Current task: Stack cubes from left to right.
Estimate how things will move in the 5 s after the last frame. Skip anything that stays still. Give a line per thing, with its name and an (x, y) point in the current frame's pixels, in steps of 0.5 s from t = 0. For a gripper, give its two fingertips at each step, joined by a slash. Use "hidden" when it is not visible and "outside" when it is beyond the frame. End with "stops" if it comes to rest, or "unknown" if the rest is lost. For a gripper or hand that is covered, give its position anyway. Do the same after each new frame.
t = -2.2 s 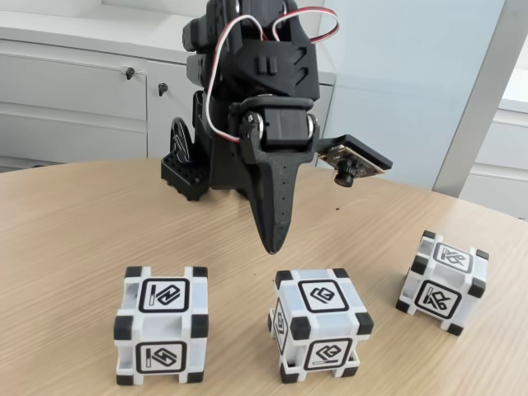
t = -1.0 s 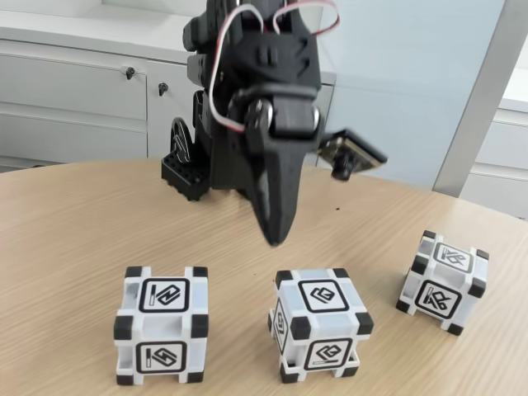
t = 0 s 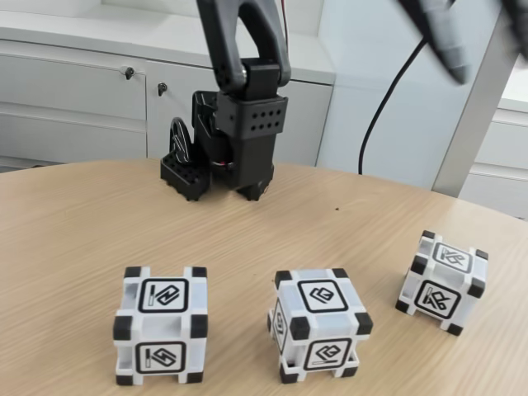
white cube with black corners and crossed-loop symbol: (442, 282) (442, 282) (442, 282) (442, 282) (442, 282) (438, 266) (434, 249) (431, 165) (208, 172) (193, 207) (179, 242)
black robot gripper: (461, 82)/(526, 64) (463, 130)/(526, 135) (452, 171)/(526, 194) (421, 200)/(526, 235) (396, 242)/(490, 289) (399, 235)/(482, 278) (403, 229)/(474, 268) (391, 155)/(476, 174) (203, 175)/(217, 197) (191, 209)/(200, 235) (178, 243)/(183, 273)

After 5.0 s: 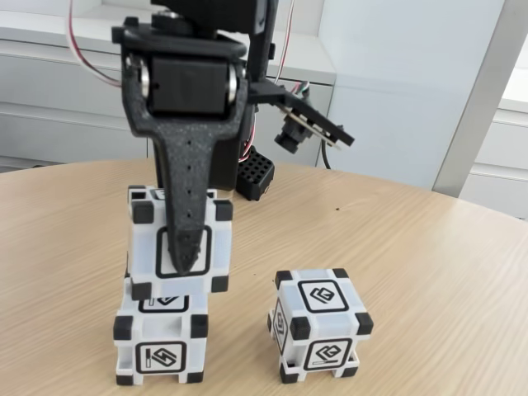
white cube with black corners and crossed-loop symbol: (179, 242) (176, 248) (173, 256) (178, 257) (179, 264) (179, 271) (179, 275) stops
black robot gripper: (178, 243)/(183, 273) (176, 248)/(179, 280) (173, 253)/(177, 285) (179, 245)/(197, 291) (180, 232)/(195, 279) (180, 218)/(193, 266) (213, 206)/(238, 249) (293, 196)/(353, 225) (373, 186)/(467, 201) (347, 226)/(427, 275) (318, 240)/(393, 300)

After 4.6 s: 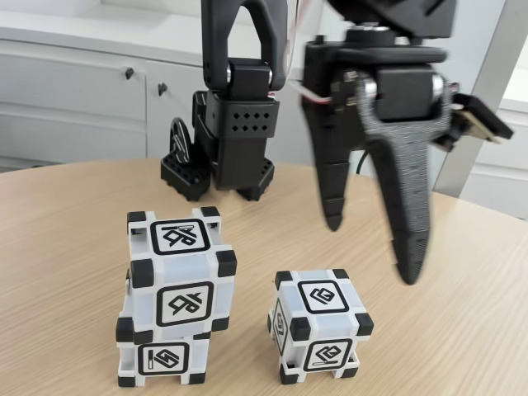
white cube with black corners and diamond symbol: (319, 324) (319, 324) (319, 324) (319, 324) (319, 324) (319, 324) (319, 324) (316, 315) (312, 307) (375, 160) (333, 126)
black robot gripper: (334, 231)/(410, 284) (314, 243)/(389, 304) (306, 275)/(373, 354) (312, 269)/(382, 343) (306, 263)/(370, 334) (296, 262)/(355, 332) (296, 278)/(349, 350) (295, 299)/(331, 364) (295, 298)/(322, 354) (336, 154)/(394, 181) (300, 126)/(343, 146)

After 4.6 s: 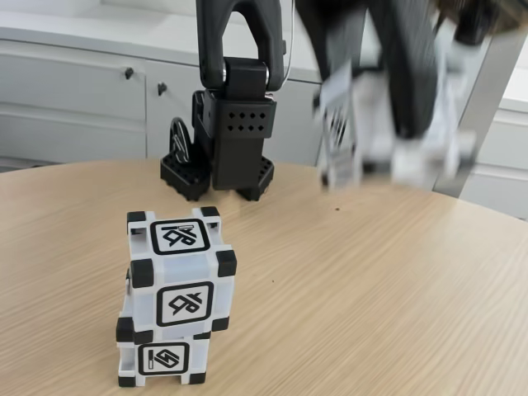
white cube with black corners and diamond symbol: (391, 123) (319, 126) (247, 130) (196, 163) (195, 167) (182, 167) (168, 166) (164, 168) (160, 171) (156, 178) (153, 187)
black robot gripper: (346, 118)/(412, 138) (288, 128)/(326, 148) (230, 138)/(241, 158) (188, 168)/(182, 194) (188, 172)/(181, 199) (178, 173)/(166, 200) (167, 172)/(149, 198) (164, 173)/(144, 199) (162, 175)/(141, 202) stops

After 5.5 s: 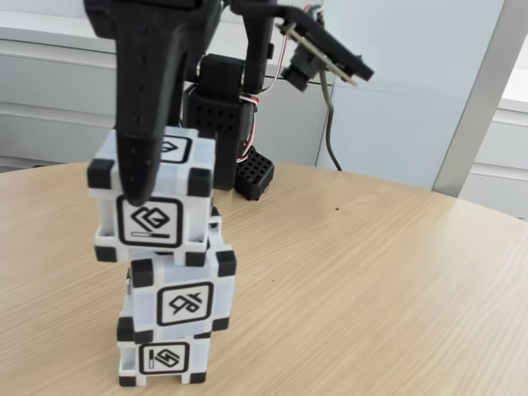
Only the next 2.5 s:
black robot gripper: (160, 176)/(137, 205) outside outside outside (296, 217)/(301, 219) (264, 233)/(266, 237)

